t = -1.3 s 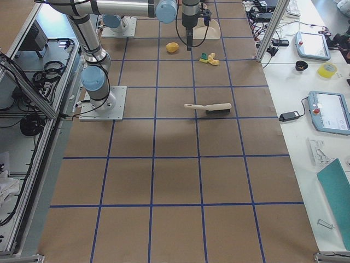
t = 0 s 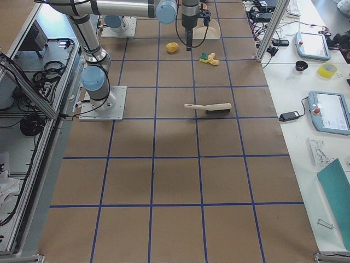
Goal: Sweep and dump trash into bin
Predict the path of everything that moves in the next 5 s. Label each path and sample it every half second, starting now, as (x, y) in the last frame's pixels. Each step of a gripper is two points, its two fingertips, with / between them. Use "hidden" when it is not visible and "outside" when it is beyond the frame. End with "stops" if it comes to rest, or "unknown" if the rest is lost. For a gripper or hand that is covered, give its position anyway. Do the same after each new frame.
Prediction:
beige dustpan: (205, 27) (205, 27) (205, 27) (205, 27) (205, 27) (205, 27) (205, 27) (205, 27) (206, 27) (209, 26) (212, 24)
robot's left gripper: outside outside outside (198, 1)/(210, 1) (200, 1)/(211, 2) (200, 6)/(211, 7) (200, 8)/(210, 9) (199, 9)/(208, 10) (199, 11)/(205, 12) (202, 10)/(206, 11) (206, 9)/(210, 9)
robot's right gripper: (188, 40)/(189, 51) (188, 40)/(188, 51) (188, 40)/(188, 51) (188, 41)/(190, 52) (191, 52)/(193, 64) (195, 73)/(199, 85) (199, 91)/(203, 103) (193, 100)/(195, 112) (190, 101)/(192, 113) (189, 102)/(191, 114) (188, 104)/(190, 114)

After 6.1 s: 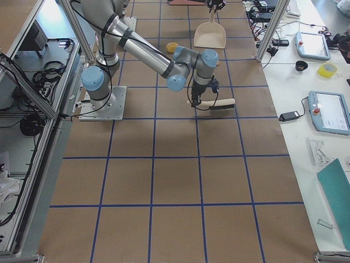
beige hand brush with black bristles: (215, 104) (214, 91) (212, 78) (209, 68) (204, 60) (207, 53) (207, 51) (207, 48) (206, 47) (198, 51) (190, 54)
beige dustpan: (210, 34) (212, 36) (215, 39) (215, 41) (213, 42) (212, 45) (211, 46) (211, 47) (209, 47) (203, 38) (197, 29)
green and yellow sponge: hidden hidden hidden (203, 57) (204, 55) (206, 49) (206, 50) (207, 51) (206, 50) (200, 41) (194, 31)
golden bread piece: (213, 60) (213, 60) (213, 60) (212, 59) (212, 56) (214, 49) (215, 50) (216, 51) (216, 50) (209, 41) (203, 32)
robot's left gripper: (210, 13)/(214, 14) (210, 17)/(214, 17) (211, 19)/(215, 20) (212, 20)/(216, 20) (208, 23)/(212, 23) (207, 27)/(211, 27) (209, 32)/(213, 33) (208, 34)/(212, 35) (208, 31)/(212, 32) (206, 20)/(210, 20) (199, 8)/(203, 9)
robot's right gripper: (192, 104)/(193, 107) (197, 86)/(198, 89) (196, 73)/(196, 76) (188, 62)/(188, 65) (184, 56)/(184, 58) (187, 48)/(187, 51) (188, 44)/(187, 47) (189, 44)/(188, 46) (186, 43)/(186, 45) (184, 50)/(184, 52) (175, 51)/(175, 53)

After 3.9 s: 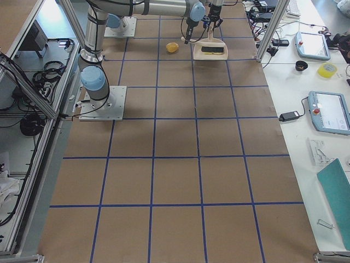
beige hand brush with black bristles: (207, 47) (200, 50) (192, 53) (184, 57) (182, 56) (180, 55) (179, 53) (177, 51) (176, 48) (176, 45) (178, 44)
beige dustpan: (211, 48) (204, 40) (198, 31) (192, 22) (186, 26) (180, 30) (177, 33) (176, 37) (177, 40) (177, 42) (178, 43)
green and yellow sponge: (207, 51) (201, 42) (195, 33) (189, 24) (183, 27) (177, 31) (175, 35) (173, 38) hidden hidden hidden
golden bread piece: (217, 51) (211, 43) (204, 34) (197, 25) (191, 28) (185, 32) (183, 35) (182, 38) (182, 41) (182, 44) (183, 45)
robot's left gripper: (208, 32)/(212, 33) (207, 23)/(211, 23) (201, 9)/(205, 10) (191, 6)/(195, 7) (183, 9)/(187, 10) (176, 11)/(180, 12) (170, 13)/(174, 13) (171, 18)/(175, 18) (174, 21)/(178, 21) (175, 24)/(180, 24) (176, 27)/(180, 28)
robot's right gripper: (187, 42)/(186, 44) (185, 49)/(185, 51) (177, 51)/(177, 53) (164, 49)/(164, 52) (159, 49)/(158, 51) (158, 48)/(158, 50) (158, 47)/(157, 49) (157, 45)/(156, 48) (152, 44)/(151, 46) (152, 42)/(152, 44) (157, 37)/(156, 39)

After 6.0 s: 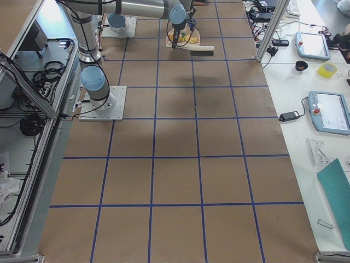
beige hand brush with black bristles: (196, 50) (206, 63) (217, 77) (227, 90) (222, 97) (216, 104) (215, 106) (216, 105) (216, 105) (215, 106) (213, 107)
beige dustpan: (183, 36) (191, 25) (199, 14) (206, 3) hidden hidden hidden hidden hidden hidden hidden
yellow potato-like lump: (173, 38) (181, 27) (189, 16) (197, 5) hidden hidden hidden hidden hidden hidden hidden
green and yellow sponge: (182, 37) (190, 26) (198, 14) (206, 2) hidden hidden hidden hidden hidden hidden hidden
golden bread piece: (191, 39) (198, 27) (206, 15) (213, 3) hidden hidden hidden hidden hidden hidden hidden
robot's left gripper: (183, 22)/(187, 23) (190, 14)/(194, 15) (195, 3)/(199, 3) outside outside outside outside outside outside outside outside
robot's right gripper: (173, 46)/(173, 48) (189, 62)/(189, 65) (199, 75)/(199, 78) (204, 88)/(204, 91) (195, 98)/(195, 101) (192, 103)/(192, 106) (191, 104)/(192, 108) (193, 103)/(193, 106) (193, 104)/(193, 107) (190, 105)/(190, 108) (189, 105)/(190, 109)

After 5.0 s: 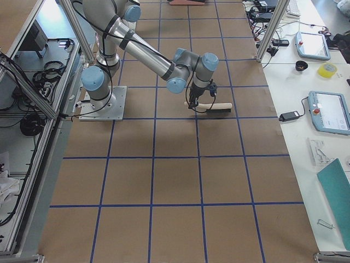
robot's right gripper: (189, 105)/(190, 109) (190, 105)/(190, 109) (191, 105)/(191, 110) (192, 102)/(193, 112) (200, 91)/(202, 103) (203, 69)/(204, 81) (200, 48)/(201, 60) (197, 40)/(199, 51) stops

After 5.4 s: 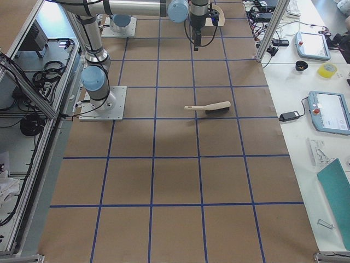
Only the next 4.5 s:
beige dustpan: (209, 15) (208, 22) (208, 25) (208, 26) (207, 27) stops
robot's left gripper: outside (205, 4)/(209, 5) (204, 6)/(208, 7) (204, 9)/(208, 9) (203, 9)/(207, 10) (203, 9)/(206, 10) (203, 10)/(207, 10) (202, 8)/(209, 9) outside/(216, 0) outside

